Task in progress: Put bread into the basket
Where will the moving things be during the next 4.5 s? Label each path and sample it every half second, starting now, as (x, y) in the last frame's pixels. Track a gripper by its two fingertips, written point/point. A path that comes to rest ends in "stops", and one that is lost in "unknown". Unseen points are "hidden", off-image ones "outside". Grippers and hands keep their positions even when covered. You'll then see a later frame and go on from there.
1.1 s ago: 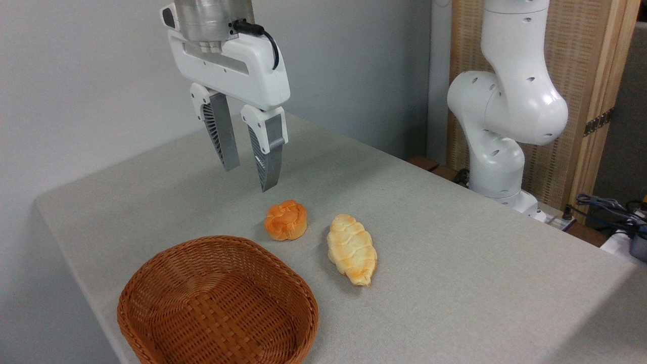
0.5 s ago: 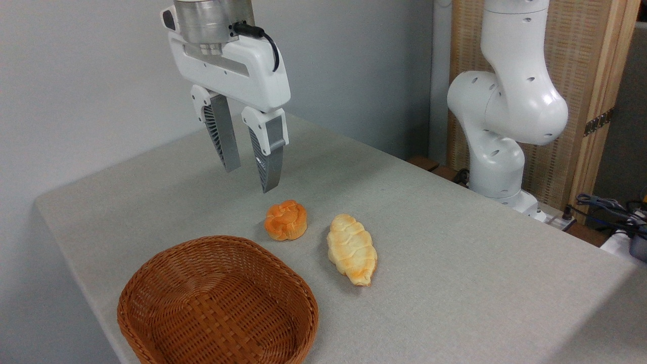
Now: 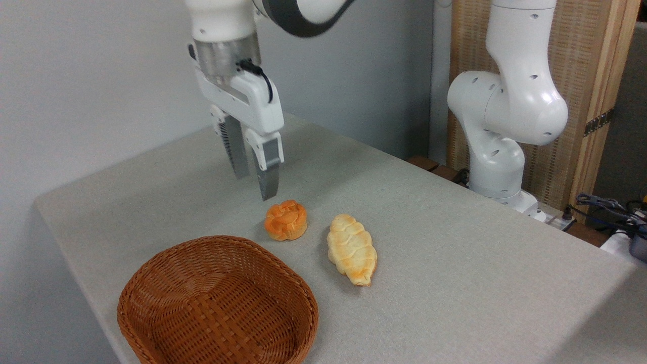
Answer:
round orange bread roll: (286, 220) (286, 220) (286, 221) (273, 227) (209, 256) (185, 293) (187, 310) stops
robot gripper: (243, 177)/(269, 198) (270, 197)/(289, 217) (278, 209)/(291, 226) (267, 219)/(274, 233) (205, 248)/(207, 262) (176, 259)/(179, 282) (191, 207)/(211, 233) (212, 169)/(243, 193) (227, 163)/(257, 187) (243, 157)/(271, 182)

